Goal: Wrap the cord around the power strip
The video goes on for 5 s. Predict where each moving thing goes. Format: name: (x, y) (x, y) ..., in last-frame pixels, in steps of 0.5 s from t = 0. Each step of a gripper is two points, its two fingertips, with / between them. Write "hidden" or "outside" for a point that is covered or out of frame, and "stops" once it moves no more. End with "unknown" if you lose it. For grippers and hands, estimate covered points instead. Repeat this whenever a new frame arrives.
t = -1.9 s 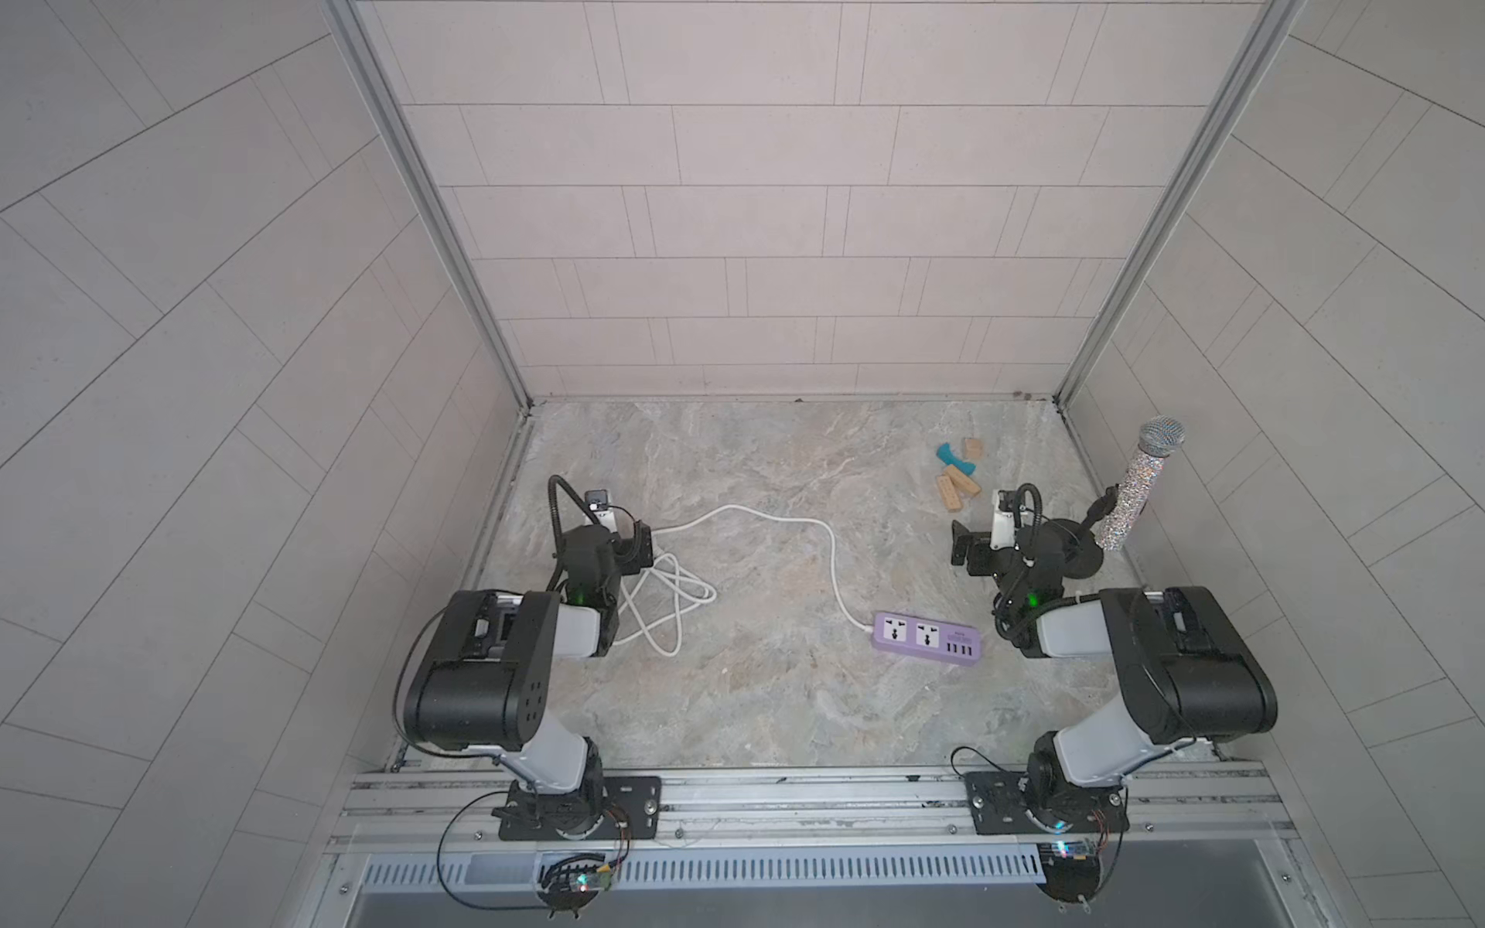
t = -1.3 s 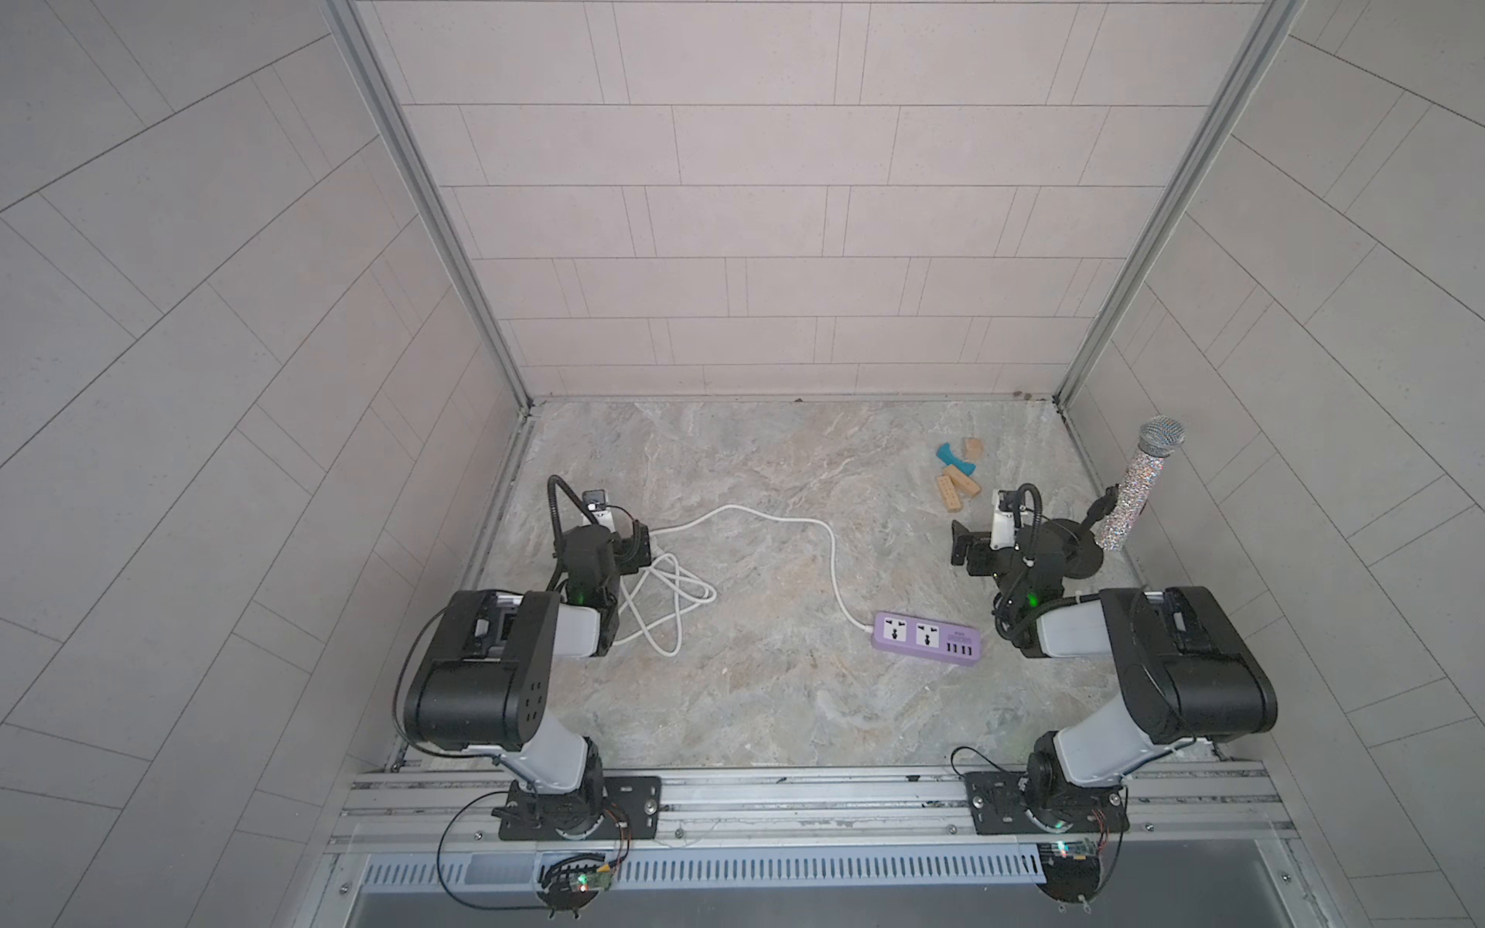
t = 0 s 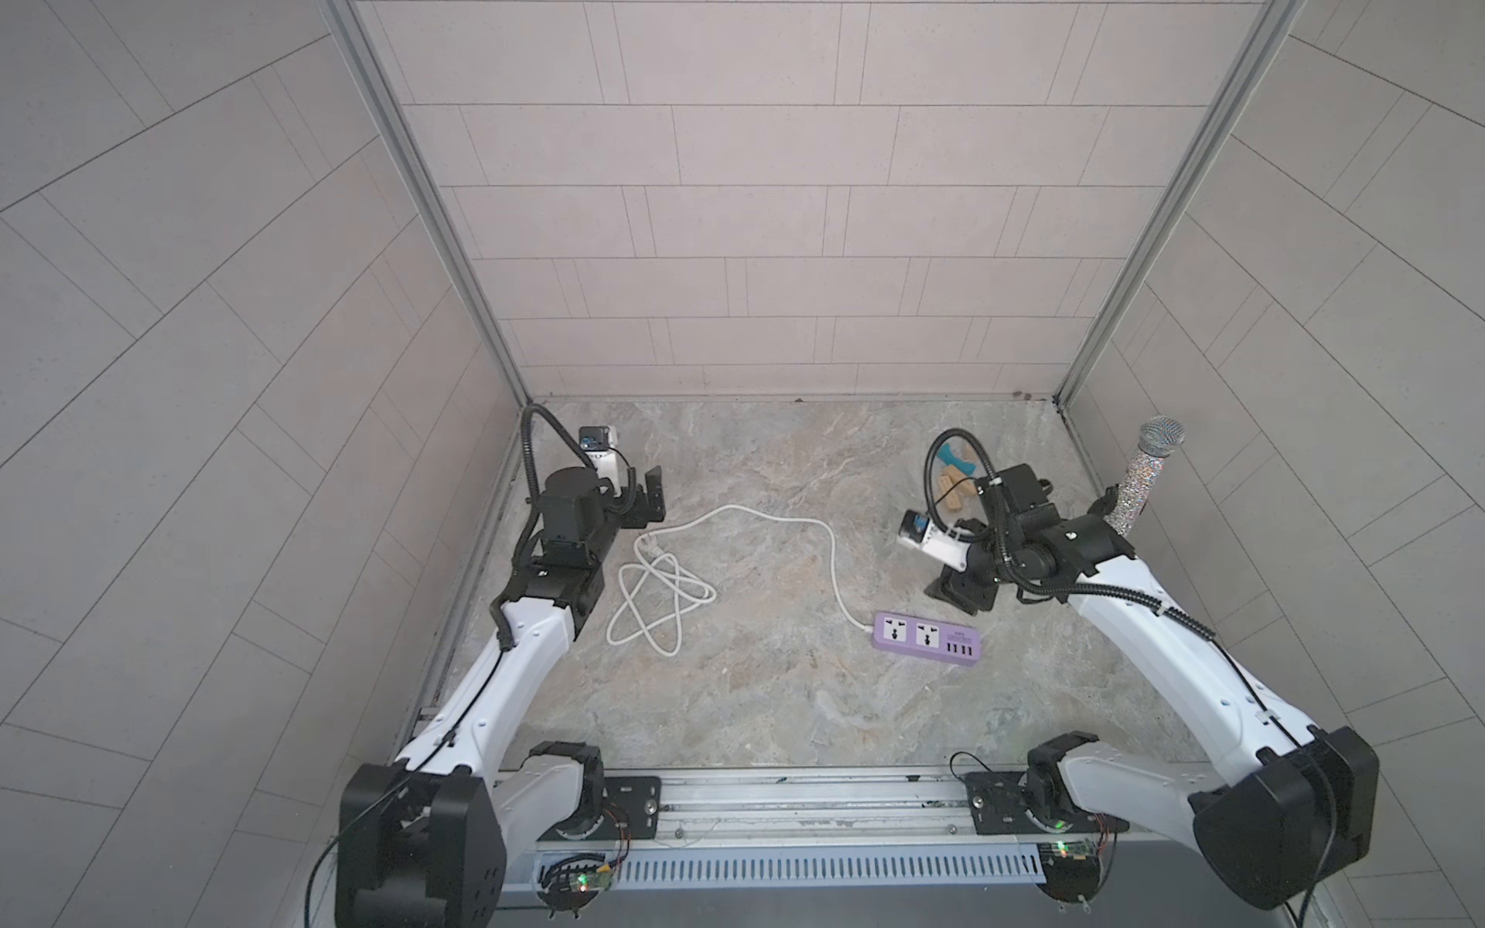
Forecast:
purple power strip: (926, 636) (926, 636) (926, 636) (911, 633) (887, 624) (863, 612) (864, 612) (868, 601) (894, 550) (935, 474) (938, 432)
white power cord: (708, 575) (708, 575) (708, 575) (705, 574) (701, 571) (698, 568) (698, 568) (698, 567) (701, 561) (722, 541) (739, 526)
left gripper: (603, 469)/(657, 466) (636, 490)/(687, 492) (638, 490)/(689, 494) (638, 491)/(689, 496) (638, 493)/(688, 497) (639, 495)/(688, 501) (643, 496)/(691, 504) (654, 493)/(700, 503) (675, 477)/(717, 489) (707, 478)/(745, 496) (737, 497)/(767, 520)
right gripper: (926, 589)/(956, 557) (947, 670)/(961, 633) (926, 652)/(937, 619) (904, 648)/(916, 615) (875, 638)/(888, 605) (865, 632)/(878, 597) (885, 638)/(898, 604) (886, 625)/(899, 598) (911, 585)/(929, 561) (940, 523)/(969, 498) (940, 483)/(975, 458)

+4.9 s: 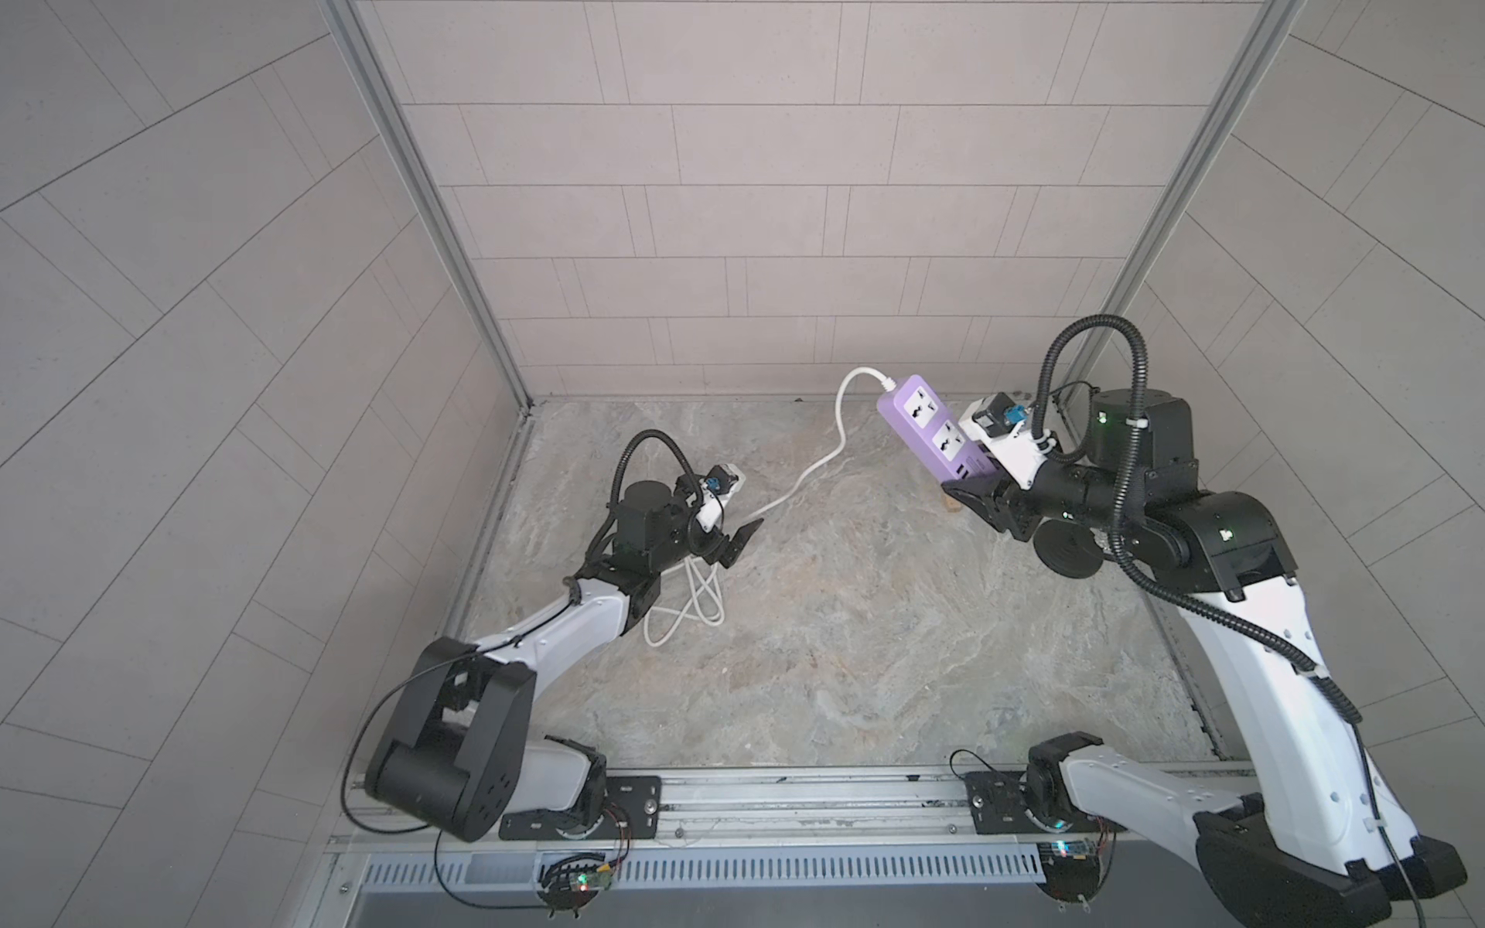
purple power strip: (937, 434) (939, 420) (943, 400) (970, 358) (932, 417) (906, 489) (887, 554) (897, 521) (926, 459) (931, 442) (932, 427)
white power cord: (738, 527) (749, 520) (761, 510) (777, 500) (774, 531) (768, 546) (763, 558) (763, 549) (773, 531) stops
left gripper: (733, 496)/(763, 520) (764, 499)/(792, 522) (794, 501)/(809, 514) (814, 517)/(822, 524) (841, 538)/(846, 545) (842, 520)/(845, 528) (838, 498)/(838, 507) (829, 470)/(833, 480) (828, 498)/(835, 508) stops
right gripper: (940, 485)/(974, 459) (940, 474)/(977, 450) (941, 456)/(981, 432) (960, 410)/(1000, 395) (933, 462)/(962, 444) (913, 525)/(936, 505) (898, 585)/(917, 560) (892, 561)/(927, 532) (907, 503)/(952, 484) (915, 486)/(961, 474) (925, 474)/(965, 458)

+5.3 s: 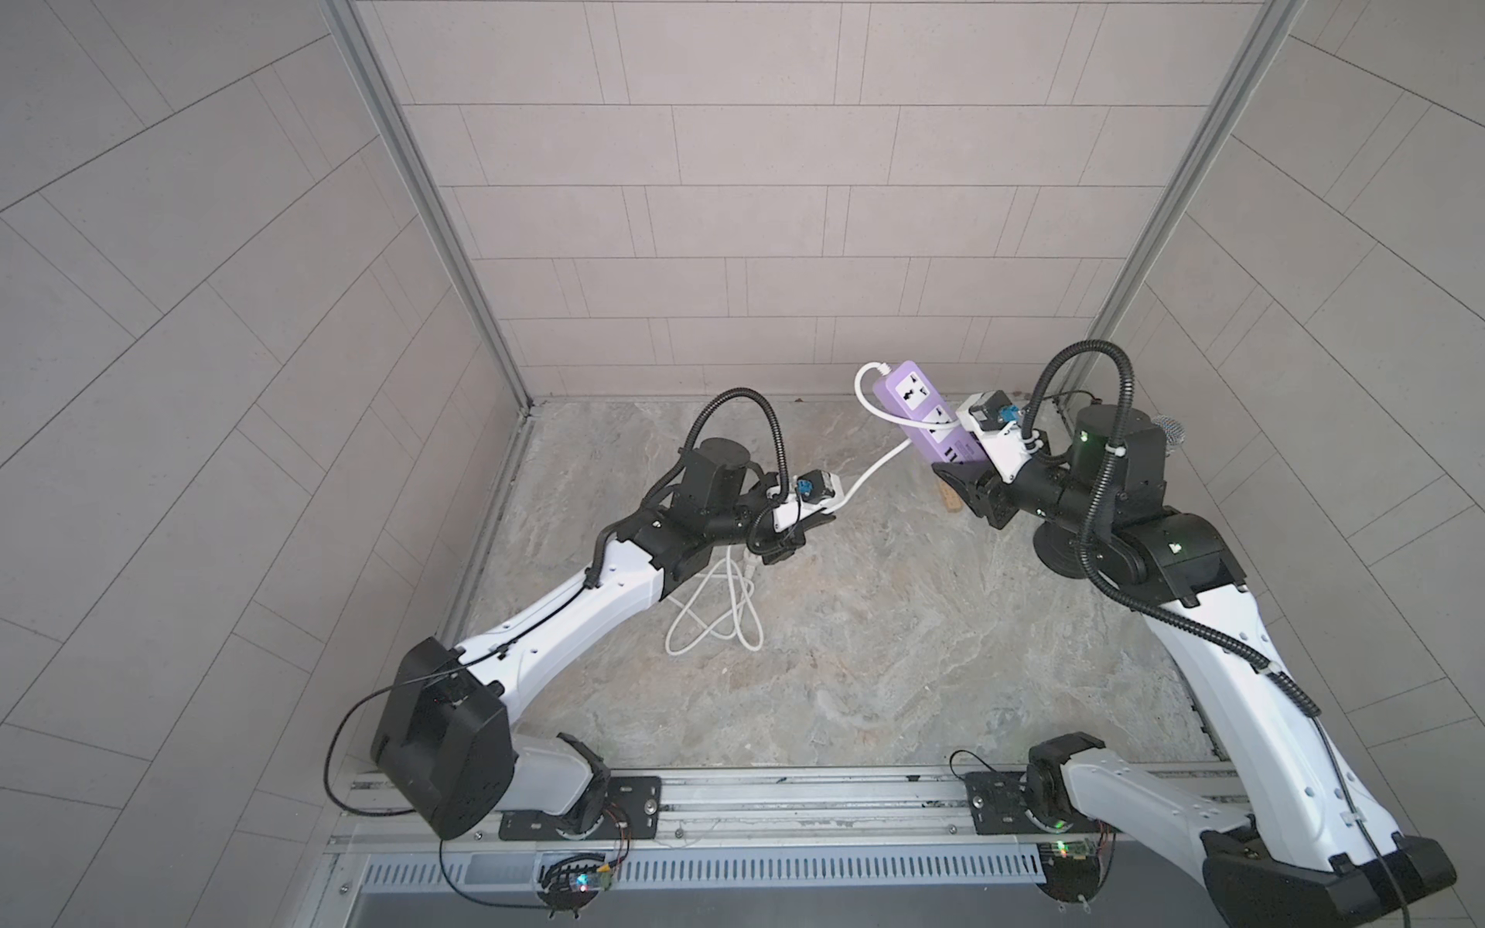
purple power strip: (933, 418) (932, 402) (935, 390) (934, 386) (921, 405) (913, 449) (908, 468) (917, 480) (911, 510) (883, 562) (872, 573)
white power cord: (784, 527) (789, 522) (797, 518) (798, 518) (791, 533) (784, 555) (784, 563) (784, 567) (776, 579) (756, 598) (752, 601)
left gripper: (828, 510)/(835, 517) (825, 515)/(839, 534) (814, 540)/(828, 563) (800, 549)/(816, 574) (785, 568)/(801, 589) (762, 568)/(776, 581) (746, 559)/(764, 570) (737, 560)/(755, 569) (729, 559)/(748, 568) (729, 548)/(748, 554) (724, 542)/(745, 549)
right gripper: (931, 466)/(968, 448) (935, 444)/(969, 423) (941, 420)/(973, 399) (939, 414)/(974, 391) (927, 427)/(960, 407) (911, 464)/(946, 448) (909, 486)/(942, 469) (917, 498)/(948, 481) (911, 527)/(940, 513) (883, 582)/(910, 570) (874, 603)/(900, 592)

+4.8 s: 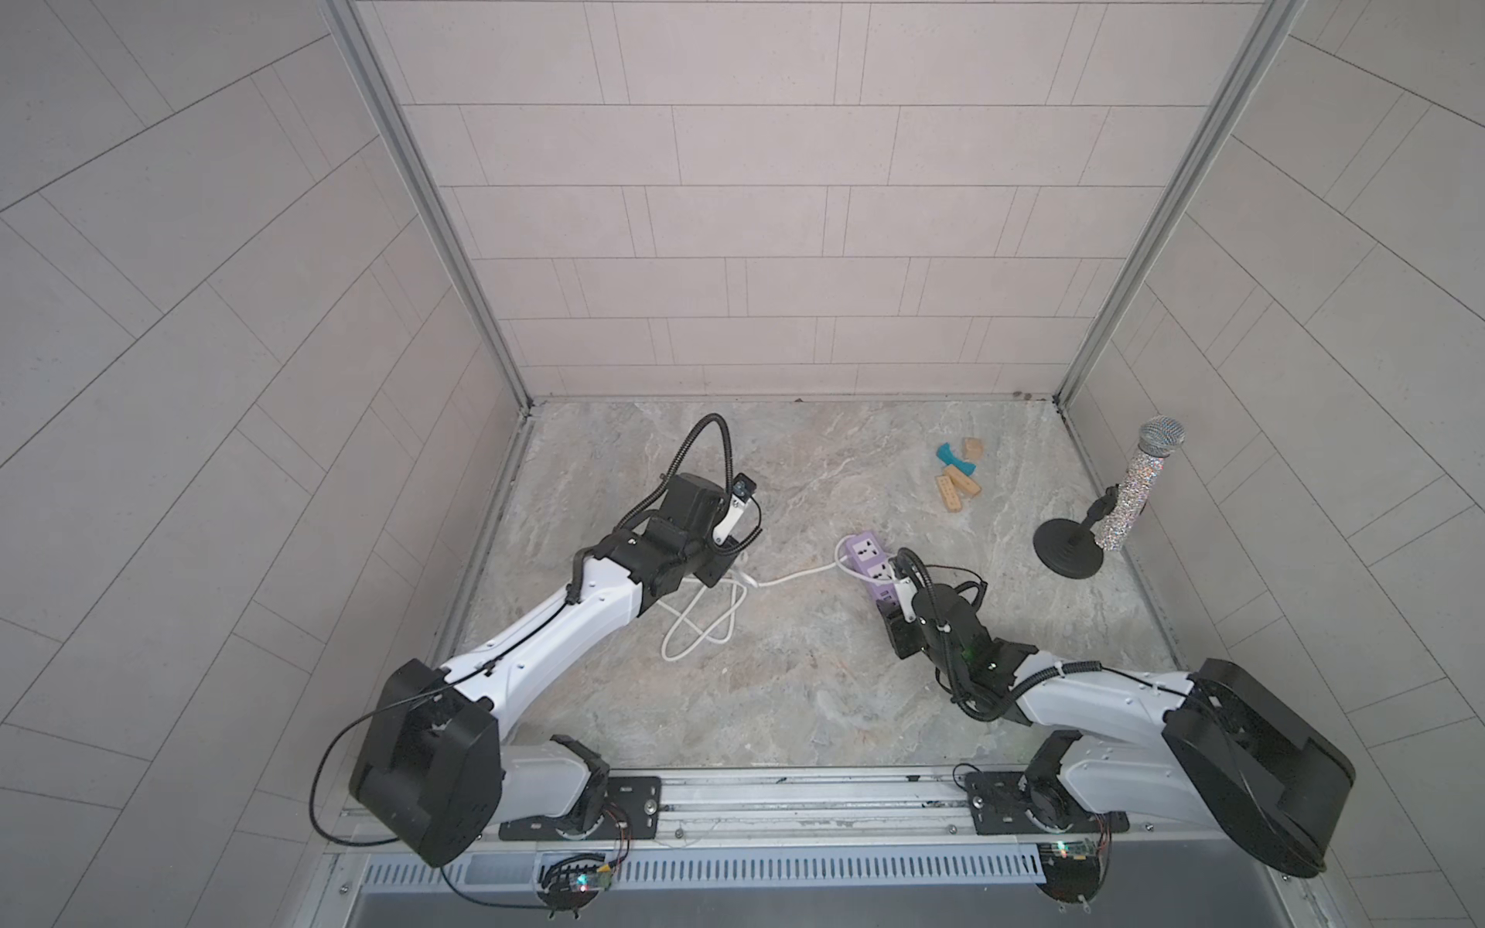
purple power strip: (875, 573) (867, 572) (861, 568) (867, 552) (894, 443) (909, 397) (931, 362) (935, 342) (991, 348) (961, 415) (1002, 408)
white power cord: (752, 601) (751, 601) (749, 601) (752, 592) (771, 546) (792, 513) (809, 500) (814, 490) (834, 490) (824, 516) (850, 506)
left gripper: (724, 543)/(745, 550) (724, 541)/(745, 548) (727, 539)/(748, 546) (730, 527)/(754, 534) (744, 492)/(774, 503) (784, 492)/(812, 518) (765, 516)/(793, 537) (787, 541)/(800, 553) (782, 530)/(790, 539) (801, 553)/(804, 562) (778, 564)/(780, 573)
right gripper: (877, 603)/(903, 592) (868, 603)/(894, 593) (853, 601)/(885, 587) (866, 585)/(895, 573) (889, 485)/(924, 466) (904, 443)/(945, 423) (924, 413)/(971, 392) (928, 395)/(974, 375) (978, 394)/(1020, 382) (955, 455)/(989, 439) (990, 447)/(1026, 434)

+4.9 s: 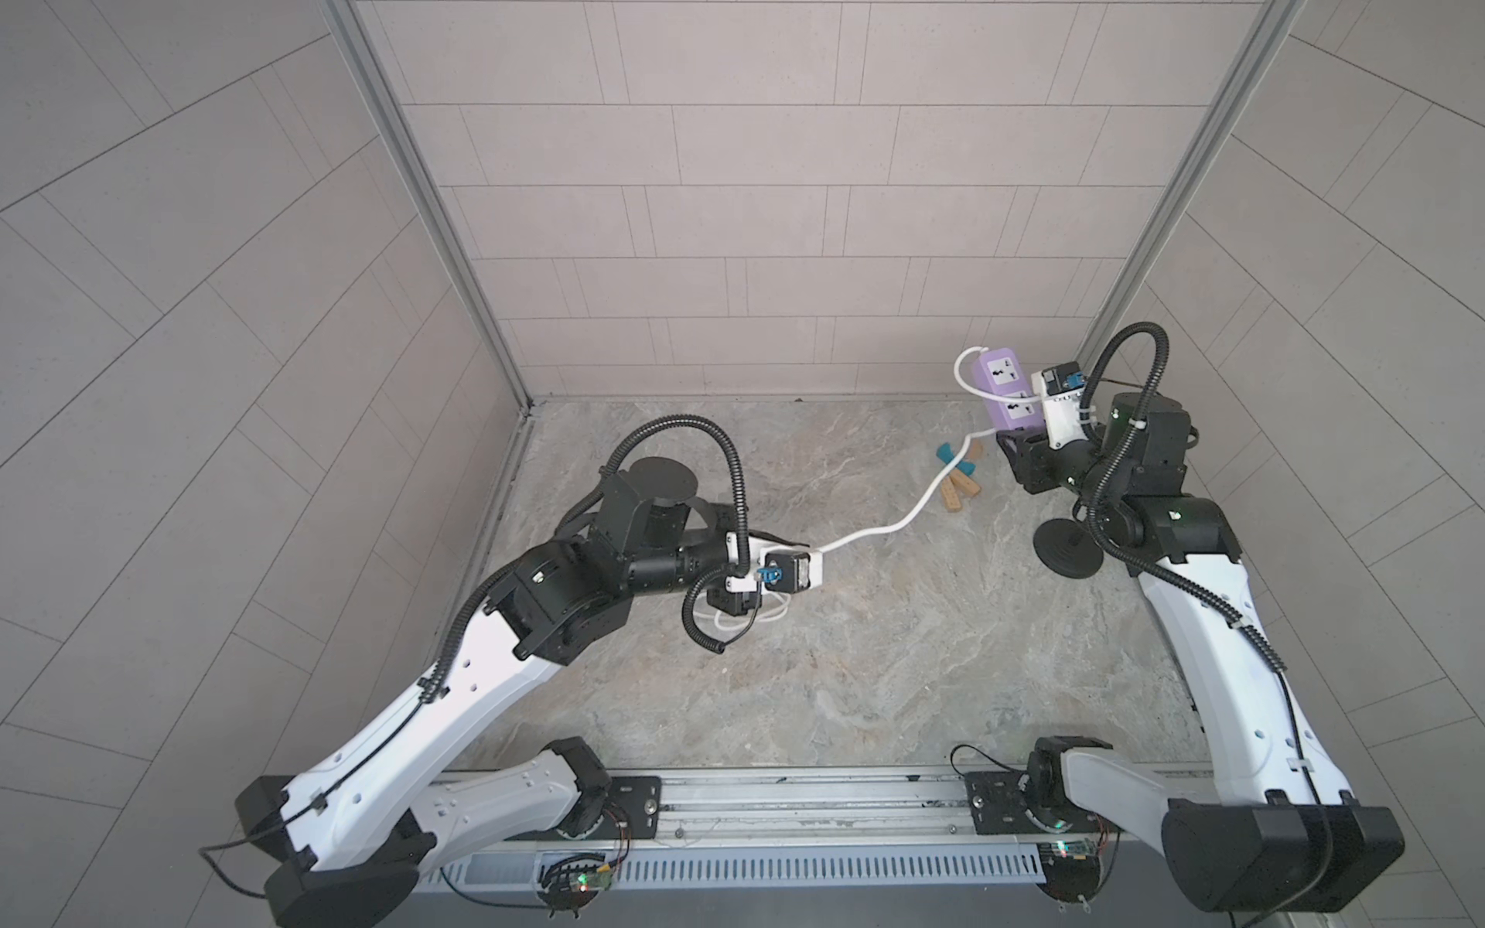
purple power strip: (1009, 397) (952, 480) (897, 556) (878, 555) (909, 497) (959, 437) (976, 411) (934, 455) (886, 538) (872, 567) (865, 564)
white power cord: (854, 503) (823, 526) (820, 532) (821, 519) (824, 501) (839, 486) (846, 488) (827, 517) (808, 555) (801, 566) (797, 562)
left gripper: (773, 571)/(775, 580) (811, 520)/(812, 530) (850, 465)/(850, 474) (851, 433)/(852, 442) (836, 432)/(840, 440) (824, 455)/(831, 461) (822, 490)/(827, 498) (827, 509)/(828, 518) stops
right gripper: (995, 436)/(1033, 425) (955, 516)/(980, 496) (908, 589)/(926, 564) (879, 588)/(909, 561) (896, 528)/(942, 508) (934, 466)/(988, 456) (954, 445)/(1003, 436) (933, 493)/(965, 475) (898, 571)/(918, 547) (882, 599)/(900, 572) (874, 596)/(893, 568)

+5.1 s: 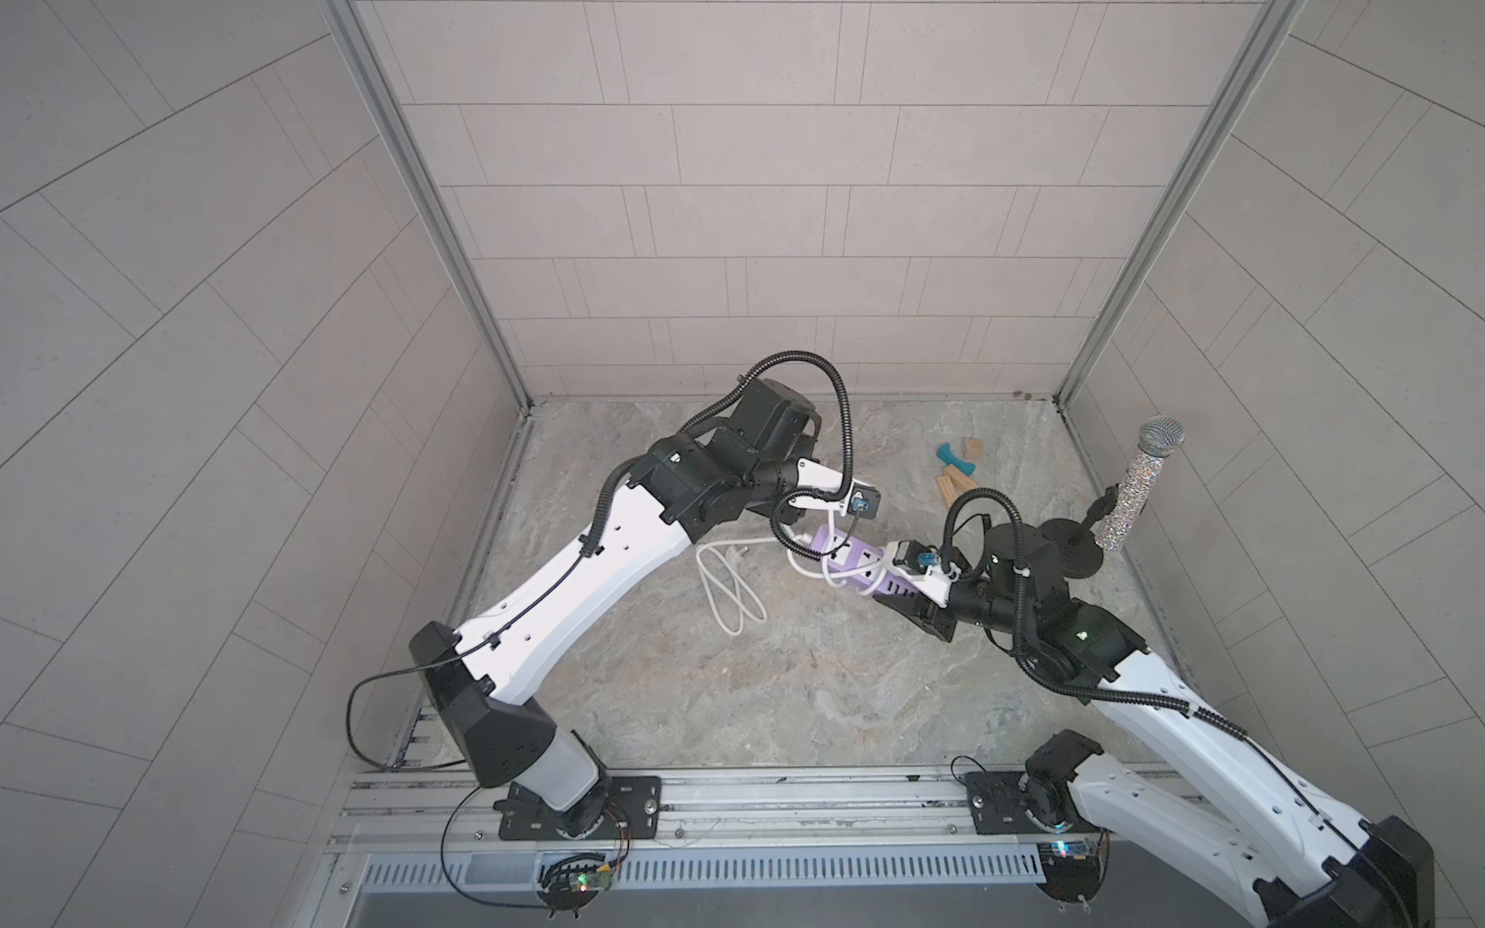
purple power strip: (863, 564) (858, 582) (865, 552) (891, 517) (907, 485) (942, 456) (955, 447) (906, 479) (863, 554) (828, 601) (835, 564)
white power cord: (796, 561) (796, 568) (805, 554) (817, 529) (826, 503) (840, 491) (842, 491) (811, 513) (789, 550) (784, 578) (803, 541)
left gripper: (833, 513)/(831, 522) (858, 508)/(856, 520) (845, 483)/(851, 501) (849, 492)/(861, 517) (851, 496)/(863, 527) (842, 518)/(853, 538) (838, 533)/(848, 546) (838, 532)/(844, 542) (833, 531)/(833, 541) (849, 520)/(849, 529) (847, 497)/(851, 508)
right gripper: (872, 596)/(891, 568) (856, 608)/(884, 578) (863, 592)/(900, 554) (882, 554)/(931, 527) (891, 522)/(944, 503) (920, 489)/(973, 479) (939, 481)/(985, 473) (915, 517)/(941, 496) (886, 582)/(900, 557) (849, 629)/(861, 585) (845, 599)/(870, 555)

